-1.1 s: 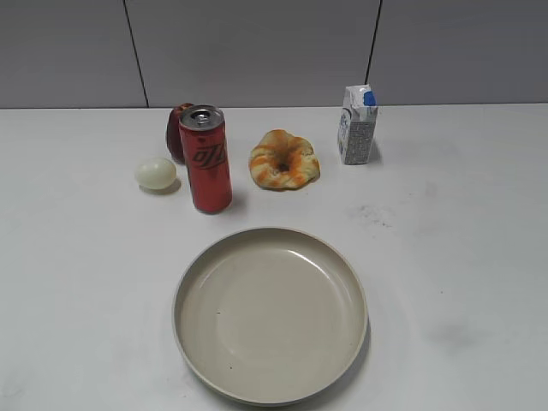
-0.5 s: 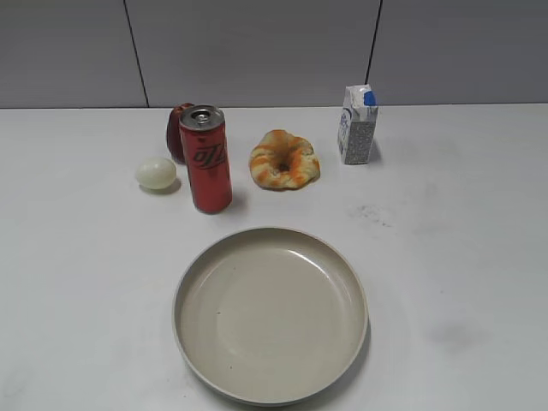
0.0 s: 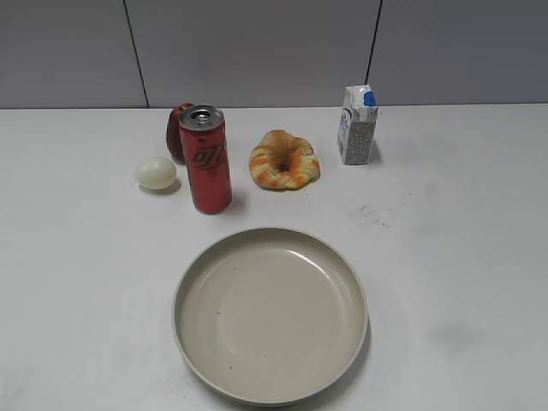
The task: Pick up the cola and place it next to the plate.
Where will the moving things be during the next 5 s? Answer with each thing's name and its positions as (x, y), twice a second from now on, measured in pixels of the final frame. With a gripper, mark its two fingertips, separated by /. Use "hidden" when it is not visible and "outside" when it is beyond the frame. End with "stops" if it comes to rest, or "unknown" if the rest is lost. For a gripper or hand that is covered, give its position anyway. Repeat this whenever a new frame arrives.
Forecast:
red cola can: (205, 159) (205, 159) (205, 159) (205, 159) (205, 159) (205, 159) (186, 139) (151, 151) (132, 236) (128, 252) (128, 254)
robot's right gripper: (525, 161)/outside (516, 153)/outside (291, 85)/(341, 69) (177, 108)/(225, 92) (173, 121)/(217, 104) (183, 148)/(221, 131) (170, 118)/(207, 105) (74, 105)/(124, 87) (74, 221)/(119, 188) (87, 256)/(128, 222) (72, 231)/(129, 189)

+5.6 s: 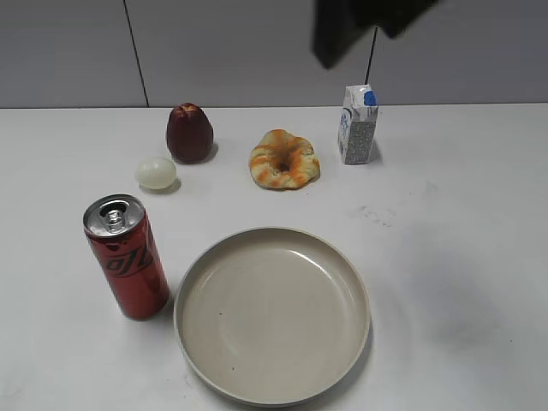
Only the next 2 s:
robot's right gripper: (340, 66)/(398, 45) outside outside stops

